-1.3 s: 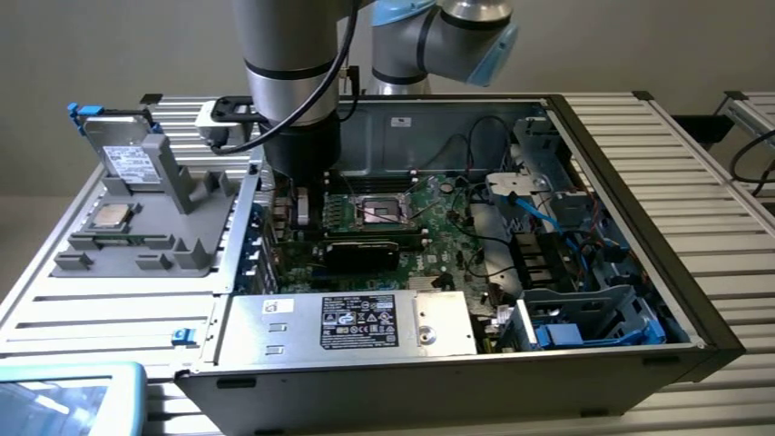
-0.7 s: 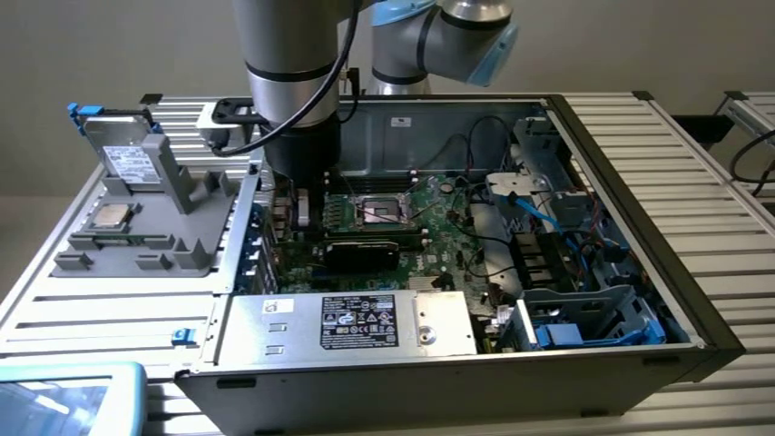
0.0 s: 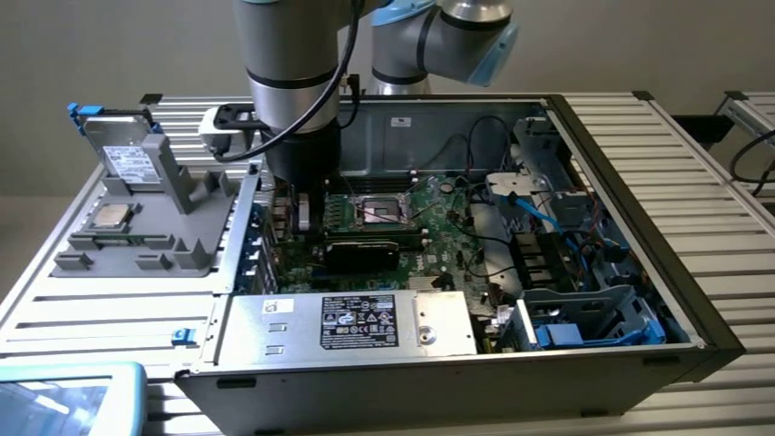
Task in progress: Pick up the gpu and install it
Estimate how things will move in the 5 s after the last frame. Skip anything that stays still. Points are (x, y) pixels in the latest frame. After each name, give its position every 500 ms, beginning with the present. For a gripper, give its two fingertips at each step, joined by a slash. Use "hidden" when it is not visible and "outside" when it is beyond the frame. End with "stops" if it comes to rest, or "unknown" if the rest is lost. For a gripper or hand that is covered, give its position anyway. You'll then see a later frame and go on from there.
gripper: (315, 241)/(315, 243) (315, 244)/(315, 245) (316, 241)/(315, 242) (318, 237)/(318, 238) (337, 236)/(337, 237) (356, 235)/(356, 236) (374, 235)/(374, 236) (380, 236)/(380, 237) (380, 239)/(380, 240) stops

